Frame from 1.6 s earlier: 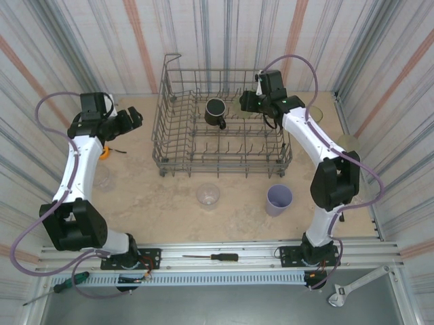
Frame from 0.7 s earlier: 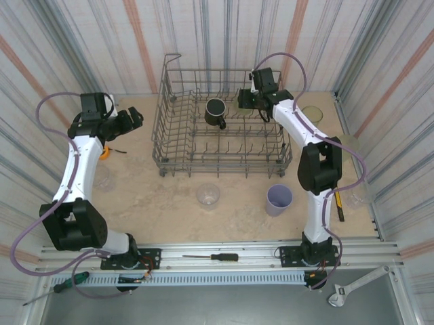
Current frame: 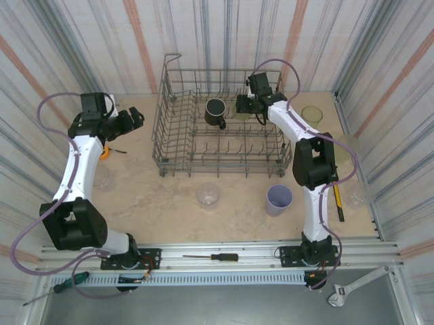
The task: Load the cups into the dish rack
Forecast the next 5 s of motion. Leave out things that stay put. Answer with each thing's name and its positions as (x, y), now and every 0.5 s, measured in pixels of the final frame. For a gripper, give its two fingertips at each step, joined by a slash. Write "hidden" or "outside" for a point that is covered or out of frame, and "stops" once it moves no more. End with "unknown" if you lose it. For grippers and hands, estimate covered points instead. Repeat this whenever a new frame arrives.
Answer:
robot's right gripper: (238, 105)/(253, 105) (233, 110)/(251, 109) (231, 108)/(252, 107) (234, 97)/(257, 97) (241, 109)/(264, 110) (255, 110)/(278, 112) (282, 105)/(305, 111) (289, 109)/(308, 113) (292, 113)/(307, 116) (301, 118)/(301, 118) (303, 111)/(304, 111)

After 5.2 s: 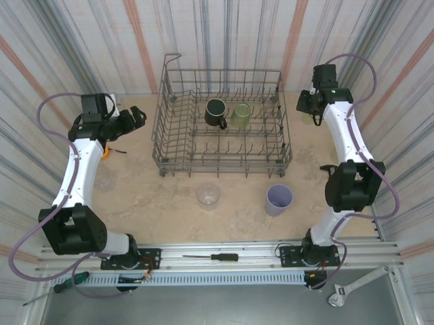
tall green cup: (311, 112) hidden hidden hidden hidden (248, 102) (246, 103) (245, 103) (245, 102) (246, 100) (248, 99)
robot's left gripper: (125, 127)/(145, 116) (124, 127)/(144, 116) (123, 127)/(143, 115) (124, 125)/(142, 112) (147, 113)/(163, 99) (175, 111)/(190, 95) (197, 110)/(208, 92) (212, 106)/(220, 87) (229, 108)/(235, 88) (233, 100)/(236, 86) (233, 100)/(237, 86)
robot's right gripper: (306, 106)/(306, 106) (294, 93)/(295, 93) (274, 94)/(274, 94) (259, 103)/(260, 103) (253, 103)/(253, 103) (257, 96)/(257, 96) (257, 97)/(257, 97) (257, 101)/(257, 101) (257, 98)/(257, 98) (257, 97)/(257, 97) (261, 94)/(262, 101)

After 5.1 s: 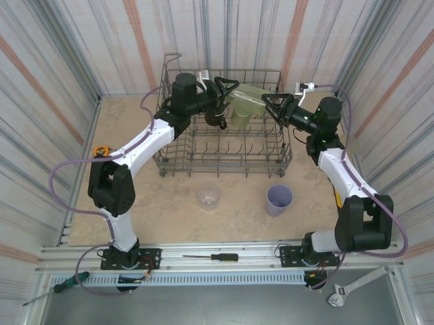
tall green cup: (249, 99) (258, 93) (262, 100) (264, 102) (265, 103) (266, 104) (266, 107) stops
robot's left gripper: (233, 98)/(238, 84) (239, 86)/(249, 76) (248, 84)/(263, 81) (251, 88)/(266, 88) (256, 86)/(272, 89) (255, 91)/(270, 94) (255, 96)/(270, 99) (255, 94)/(272, 97) (252, 96)/(273, 98) (246, 81)/(270, 81) (226, 84)/(252, 84)
robot's right gripper: (263, 96)/(265, 104) (283, 105)/(293, 117) (297, 121)/(313, 134) (307, 130)/(324, 144) (305, 130)/(322, 144) (304, 130)/(321, 144) (303, 132)/(321, 146) (302, 133)/(321, 147) (300, 134)/(318, 147) (300, 131)/(319, 146) (310, 133)/(330, 149)

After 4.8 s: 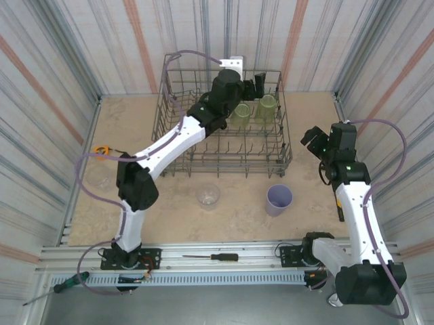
pale yellow frosted cup: hidden hidden (343, 149) (343, 149) (342, 149) (341, 148) (338, 144) (332, 128) (313, 114) (285, 112) (263, 115)
robot's left gripper: (237, 76)/(263, 76) (215, 95)/(241, 96) (204, 115)/(230, 117) (195, 126)/(222, 128) (191, 125)/(218, 127) (191, 125)/(217, 127) (189, 127)/(216, 128) (187, 128)/(213, 128) (182, 130)/(207, 128) (175, 131)/(200, 128) (173, 134)/(197, 128)
robot's right gripper: (308, 132)/(327, 149) (306, 140)/(326, 156) (317, 132)/(340, 147) (327, 124)/(351, 136) (327, 131)/(348, 142) (330, 139)/(339, 144) (329, 138)/(330, 138) (324, 121)/(325, 122) (309, 112)/(309, 112) (286, 103)/(286, 103) (266, 110)/(266, 110)

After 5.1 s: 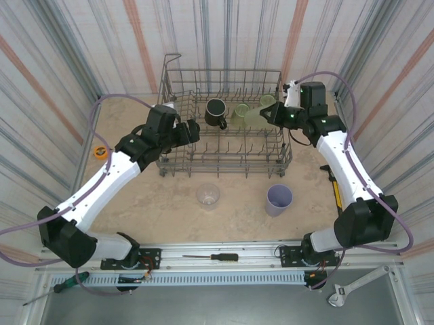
pale yellow frosted cup: (258, 117) (245, 119) (238, 117) (232, 113) (226, 111) (224, 111) (220, 112) (218, 115) (215, 117) (209, 117) (204, 117)
robot's left gripper: (174, 134)/(198, 128) (176, 134)/(197, 124) (187, 130)/(204, 118) (199, 126)/(212, 111) (208, 117)/(216, 101) (211, 116)/(216, 100) (211, 111)/(214, 100) (208, 117)/(213, 106) (202, 113)/(212, 105) (187, 110)/(201, 105) (184, 105)/(200, 103)
robot's right gripper: (261, 112)/(261, 113) (249, 113)/(250, 113) (246, 109)/(246, 109) (242, 106)/(242, 106) (236, 105)/(236, 105) (231, 105)/(231, 105) (229, 106)/(229, 106) (230, 106)/(230, 114) (236, 115)/(243, 123) (241, 123)/(252, 130) (245, 126)/(257, 132)

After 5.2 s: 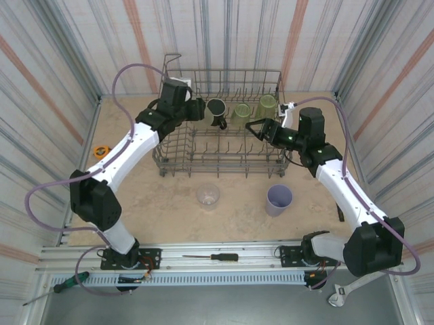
pale yellow frosted cup: (201, 117) (202, 119) (203, 122) (203, 124) (203, 128) (202, 130) (202, 131) (202, 132) (201, 133) (201, 133) hidden
robot's left gripper: (187, 105)/(203, 105) (190, 105)/(207, 106) (193, 108)/(209, 110) (193, 112)/(209, 114) (194, 116)/(209, 118) (194, 119)/(209, 120) (194, 119)/(213, 120) (193, 117)/(215, 118) (189, 108)/(213, 109) (205, 114)/(230, 119) (221, 126)/(247, 134)
robot's right gripper: (247, 126)/(260, 132) (250, 126)/(262, 133) (253, 125)/(265, 132) (254, 126)/(266, 134) (255, 126)/(266, 134) (256, 125)/(268, 133) (256, 125)/(268, 133) (257, 124)/(269, 132) (263, 124)/(275, 133) (266, 127)/(278, 136) (270, 128)/(283, 139)

